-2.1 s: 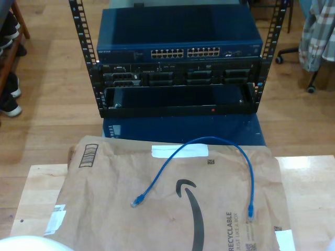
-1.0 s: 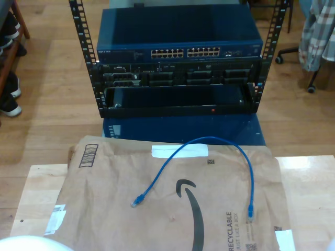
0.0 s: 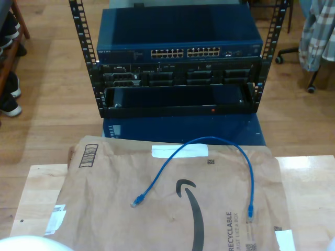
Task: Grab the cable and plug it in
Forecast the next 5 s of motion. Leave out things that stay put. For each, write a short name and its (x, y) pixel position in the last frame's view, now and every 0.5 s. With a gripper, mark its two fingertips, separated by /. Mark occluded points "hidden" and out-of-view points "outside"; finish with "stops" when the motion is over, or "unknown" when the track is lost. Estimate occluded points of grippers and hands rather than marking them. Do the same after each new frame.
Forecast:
robot's left gripper: outside outside outside outside outside outside outside outside/(5, 246) (32, 244)/(46, 209) (75, 226)/(87, 196) (79, 217)/(89, 187)
robot's right gripper: outside outside outside outside outside outside outside outside (229, 167)/(248, 198) (163, 158)/(178, 187) (152, 173)/(167, 199)

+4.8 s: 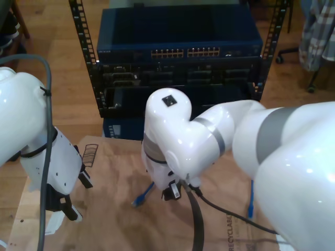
blue ethernet cable: (203, 168) (203, 168) (203, 168) (211, 175) (218, 181) (226, 187) (208, 174) (203, 173) stops
robot's left gripper: (78, 216)/(88, 187) (79, 217)/(89, 187) (79, 217)/(88, 187) (79, 217)/(88, 188) (99, 193)/(107, 164) (117, 145)/(118, 120) (126, 138)/(130, 112) (130, 136)/(135, 115) (132, 133)/(135, 117) (135, 125)/(137, 115) (135, 124)/(136, 115)
robot's right gripper: (153, 169)/(168, 195) (151, 175)/(165, 199) (152, 178)/(165, 199) (155, 184)/(161, 193) (160, 174)/(161, 176) (178, 156)/(178, 159) (171, 137)/(171, 139) (166, 135)/(166, 138) stops

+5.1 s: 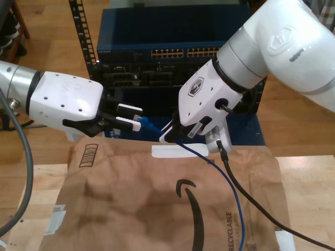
blue ethernet cable: (203, 173) (203, 173) (197, 168) (190, 163) (184, 158) (182, 157) (190, 156) (191, 156) (191, 156) (200, 154) (224, 156)
robot's left gripper: (134, 124)/(136, 115) (135, 123)/(135, 119) (130, 122)/(131, 119) (110, 109)/(111, 107) (94, 98)/(97, 97) (92, 99)/(96, 98) (102, 100)/(106, 99) (102, 98)/(106, 97) (101, 98)/(104, 96) (100, 97)/(104, 96) (62, 82)/(87, 70)
robot's right gripper: (166, 137)/(166, 139) (166, 136)/(166, 139) (162, 131)/(164, 155) (145, 69)/(147, 115) (131, 65)/(136, 117) (115, 71)/(124, 123) (115, 70)/(122, 114) (116, 76)/(121, 108) (117, 79)/(120, 104) (118, 83)/(119, 91) (140, 80)/(140, 87)

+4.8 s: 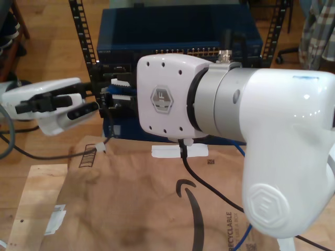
blue ethernet cable: (202, 154) (256, 159) (288, 165) (295, 169) (302, 174) (297, 174) (289, 173) (280, 170) (266, 166) (252, 165) (247, 166)
robot's left gripper: (79, 99)/(111, 90) (38, 116)/(59, 102) outside/(0, 214) outside outside outside outside outside outside stops
robot's right gripper: (120, 84)/(120, 92) (197, 77)/(197, 84) (252, 80)/(251, 86) (281, 89)/(279, 95) (306, 92)/(305, 97) (274, 110)/(274, 114) (268, 102)/(268, 106) (253, 93)/(252, 97) (242, 89)/(242, 93) (225, 85)/(225, 89) (214, 91)/(214, 95)

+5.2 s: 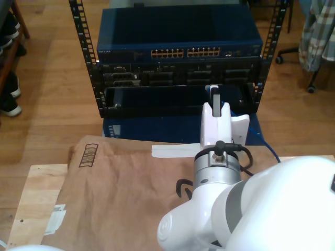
blue ethernet cable: (247, 167) (246, 171) (244, 172) (242, 170) (240, 169) (241, 156) (242, 146) (240, 145) (238, 146) (239, 144) (240, 143)
robot's right gripper: (213, 92)/(213, 96) (210, 99)/(211, 103) (207, 104)/(208, 108) (207, 97)/(207, 101) (217, 84)/(217, 88) (231, 73)/(230, 77) (233, 60)/(232, 63) (230, 64)/(229, 67) (226, 60)/(225, 63) (226, 60)/(225, 64) (223, 58)/(223, 61)

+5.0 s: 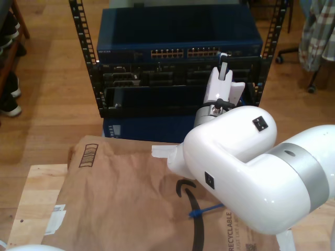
blue ethernet cable: (240, 143) (239, 141) (238, 140) (238, 140) (238, 140) (237, 139) stops

